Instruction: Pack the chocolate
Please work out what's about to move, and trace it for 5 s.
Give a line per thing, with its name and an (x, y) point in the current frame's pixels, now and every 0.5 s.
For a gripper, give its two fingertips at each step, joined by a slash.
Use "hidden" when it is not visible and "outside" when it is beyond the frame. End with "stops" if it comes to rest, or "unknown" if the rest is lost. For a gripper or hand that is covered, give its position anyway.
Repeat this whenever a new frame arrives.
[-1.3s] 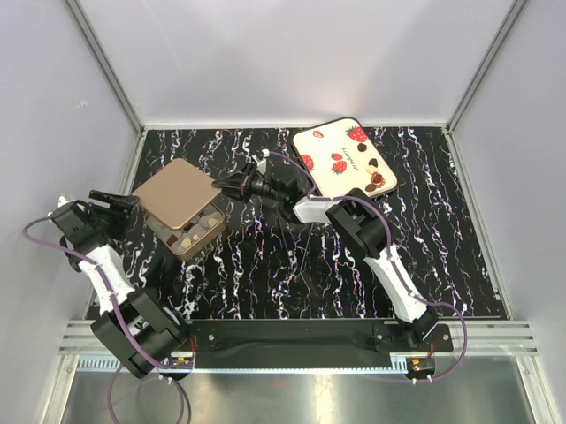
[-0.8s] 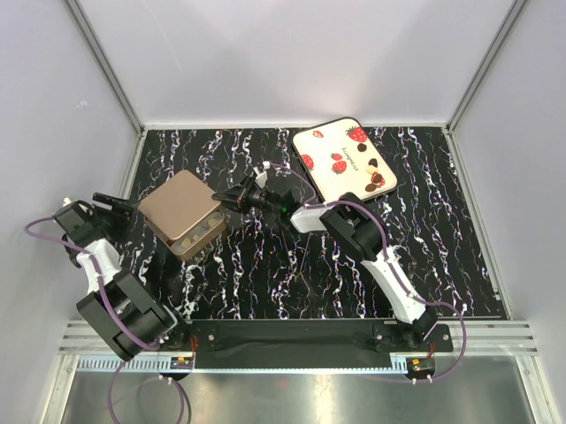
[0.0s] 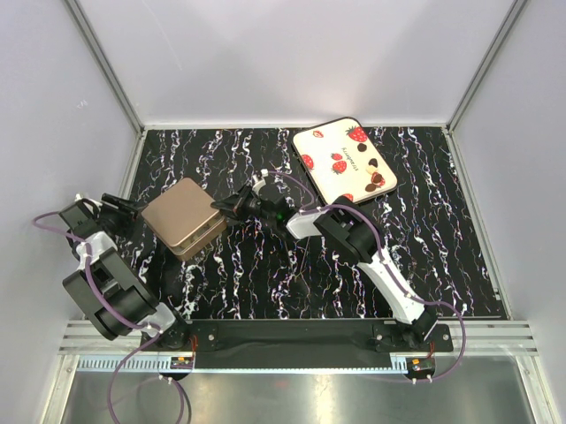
brown square tin lid: (181, 212) (183, 216) (185, 217) (187, 217) (189, 217) (189, 217) (188, 217) (188, 217) (191, 217) (196, 217) (196, 216)
brown chocolate tin box: (187, 225) (187, 225) (187, 225) (189, 225) (191, 225) (192, 225) (192, 225) (192, 225) (194, 225) (199, 223) (200, 223)
robot's left gripper: (141, 218)/(145, 204) (139, 216)/(144, 202) (150, 213)/(156, 199) (153, 216)/(159, 202) (155, 215)/(162, 201) (161, 212)/(167, 198) (163, 208)/(170, 193) (144, 210)/(155, 195) (156, 221)/(165, 208) (160, 224)/(169, 212) (148, 207)/(158, 195)
robot's right gripper: (214, 206)/(214, 207) (216, 210)/(216, 211) (217, 210)/(217, 211) (219, 210)/(221, 213) (222, 209)/(226, 213) (231, 212)/(237, 217) (231, 209)/(238, 214) (228, 208)/(242, 215) (215, 205)/(230, 211) (223, 208)/(235, 214) (219, 209)/(231, 213)

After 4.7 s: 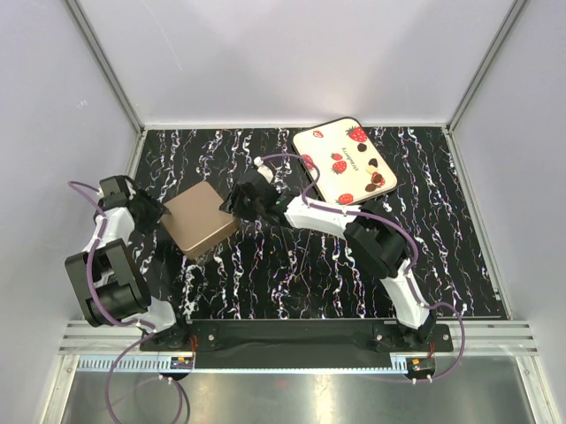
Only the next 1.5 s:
robot's left gripper: (158, 224)/(168, 212) (162, 200)/(172, 189) (160, 216)/(171, 204) (193, 181)/(217, 174)
robot's right gripper: (223, 208)/(235, 213) (216, 209)/(227, 213) (221, 216)/(232, 218) (268, 201)/(292, 201)

